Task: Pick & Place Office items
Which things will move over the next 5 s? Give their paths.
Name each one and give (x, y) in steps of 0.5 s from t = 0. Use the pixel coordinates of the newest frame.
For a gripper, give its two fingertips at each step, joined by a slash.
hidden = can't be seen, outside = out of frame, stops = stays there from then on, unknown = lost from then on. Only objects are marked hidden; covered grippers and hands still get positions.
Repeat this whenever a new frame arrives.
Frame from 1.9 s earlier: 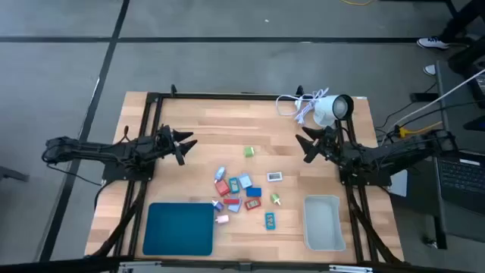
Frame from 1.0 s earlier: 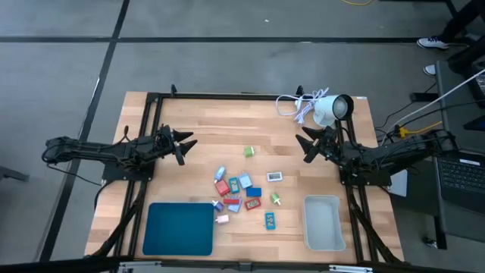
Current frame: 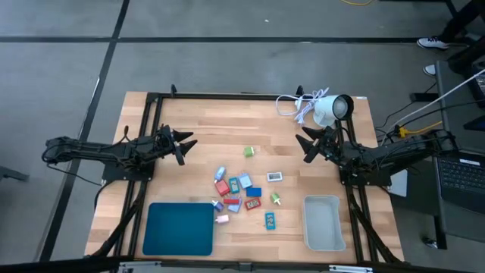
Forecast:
robot's left gripper: (194, 134)/(198, 141) (194, 134)/(198, 141) (193, 131)/(197, 137) (192, 129)/(196, 134) (190, 126)/(194, 130) (186, 121)/(189, 123) (195, 132)/(197, 135) (198, 137)/(204, 144) (218, 146)/(227, 156) (213, 155)/(225, 162) (215, 165)/(228, 171)
robot's right gripper: (296, 135)/(302, 127) (297, 134)/(302, 128) (299, 132)/(299, 129) (304, 119)/(305, 118) (308, 114)/(309, 115) (309, 114)/(308, 114) (311, 113)/(310, 113) (312, 113)/(310, 113) (310, 114)/(309, 113) (303, 123)/(301, 121) (302, 122)/(298, 120)

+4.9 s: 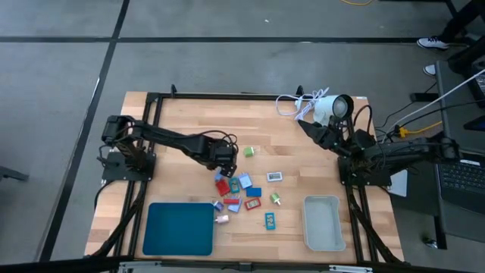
light blue charger: (220, 174) (219, 176) hidden (225, 150) (207, 185) (191, 224) (194, 236) (196, 243) stops
robot's left gripper: (214, 164)/(226, 170) (213, 170)/(226, 176) (217, 175)/(221, 178) (229, 148)/(233, 151) (193, 194)/(194, 199) (181, 230)/(181, 235) (181, 230)/(184, 239) (183, 222)/(187, 231) (198, 178)/(201, 189) (216, 168)/(213, 182) (221, 178)/(213, 190)
robot's right gripper: (302, 123)/(298, 120) (302, 120)/(298, 118) (303, 118)/(299, 116) (303, 116)/(299, 114) stops

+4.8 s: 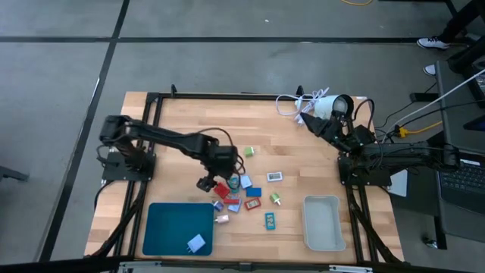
red charger: (222, 190) (222, 190) (222, 191) (221, 191) (218, 183) (216, 161) hidden hidden hidden (175, 224) (175, 224)
robot's left gripper: (226, 173)/(218, 185) (225, 182)/(217, 194) (224, 184)/(217, 197) (225, 186)/(219, 196) (218, 179)/(214, 188) (208, 161)/(208, 171) (179, 201)/(179, 212) (174, 220)/(176, 231) (172, 220)/(177, 235) (183, 209)/(188, 222) (202, 159)/(205, 174)

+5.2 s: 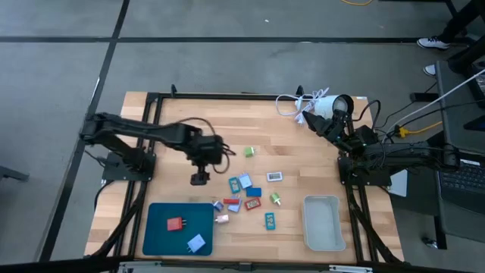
green charger: (249, 152) (249, 152) hidden hidden hidden (218, 146) (187, 190) (187, 213) (192, 221) (202, 229) (202, 229)
robot's left gripper: (212, 164)/(210, 179) (237, 149)/(236, 164) (250, 139)/(253, 153) (248, 145)/(250, 157) (256, 140)/(257, 145) (216, 148)/(215, 154) (185, 195)/(183, 202) (185, 211)/(185, 217) (187, 213)/(186, 226) (200, 184)/(200, 198) (213, 177)/(213, 186)

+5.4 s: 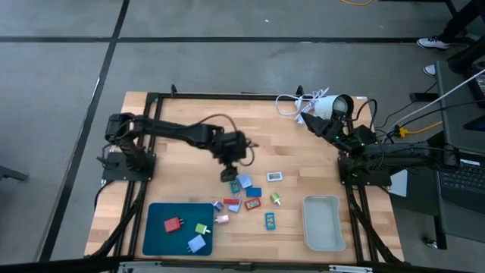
light blue charger: (245, 180) (245, 180) (245, 180) (245, 180) (245, 180) (245, 181) (246, 181) (247, 178) (244, 168) (224, 174) hidden
robot's left gripper: (238, 162)/(239, 174) (274, 153)/(275, 165) (283, 179)/(276, 191) (260, 175)/(252, 183) (254, 177)/(244, 186) (247, 179)/(238, 187) (249, 179)/(242, 185) (248, 177)/(242, 183) (245, 161)/(241, 169) (216, 179)/(213, 188) (203, 214)/(203, 225)
robot's right gripper: (306, 114)/(301, 112) (306, 114)/(301, 112) (305, 115)/(301, 113) (305, 115)/(301, 113) (304, 115)/(300, 113) (304, 116)/(300, 114) (304, 116)/(300, 114) (303, 116)/(300, 114) (303, 116)/(299, 114) (302, 120)/(298, 118) (301, 126)/(295, 123)

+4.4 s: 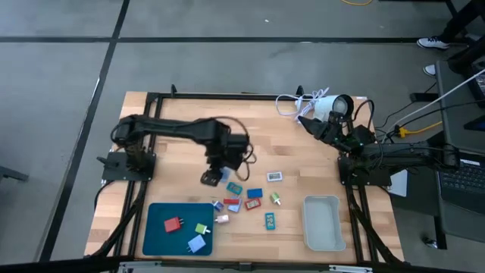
light blue charger: (224, 174) hidden hidden hidden hidden (195, 215) stops
pink charger: (222, 219) (222, 219) (222, 219) (222, 219) (222, 219) (222, 219) (222, 219) (222, 219) hidden hidden (221, 202)
small purple charger: (217, 206) (217, 206) (217, 206) (217, 206) (217, 206) (217, 206) hidden hidden hidden hidden (213, 193)
robot's left gripper: (221, 171)/(218, 181) (201, 209)/(200, 220) (201, 223)/(203, 234) (195, 208)/(202, 223) (215, 197)/(223, 212) (232, 198)/(236, 213) (224, 207)/(227, 222) (224, 208)/(227, 222) (221, 210)/(224, 225) (221, 211)/(223, 218) (221, 201)/(222, 206)
robot's right gripper: (303, 118)/(298, 116) (301, 125)/(296, 122) (300, 126)/(295, 124) (300, 129)/(293, 127) (300, 129)/(293, 128) (300, 137)/(292, 136) (300, 141)/(292, 139) stops

